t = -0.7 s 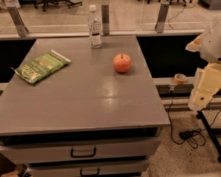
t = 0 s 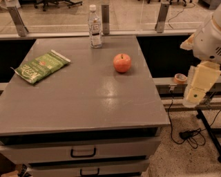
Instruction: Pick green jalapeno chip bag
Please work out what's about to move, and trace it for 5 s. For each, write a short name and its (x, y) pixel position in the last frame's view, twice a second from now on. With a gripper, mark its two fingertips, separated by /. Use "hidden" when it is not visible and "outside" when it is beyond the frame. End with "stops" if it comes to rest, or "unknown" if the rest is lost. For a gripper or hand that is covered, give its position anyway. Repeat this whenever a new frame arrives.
green jalapeno chip bag: (42, 67) (42, 67) (42, 67) (42, 67) (42, 67) (42, 67) (42, 67) (42, 67) (39, 69) (34, 71) (32, 71)
robot gripper with yellow fingers: (189, 104)/(181, 46) (158, 95)/(149, 39) (128, 85)/(117, 32) (101, 77)/(91, 28) (81, 74)/(78, 32) (62, 70)/(65, 36) (47, 71)/(56, 41) (46, 72)/(57, 46) (47, 71)/(56, 52) (48, 67)/(52, 59) (49, 65)/(50, 61)

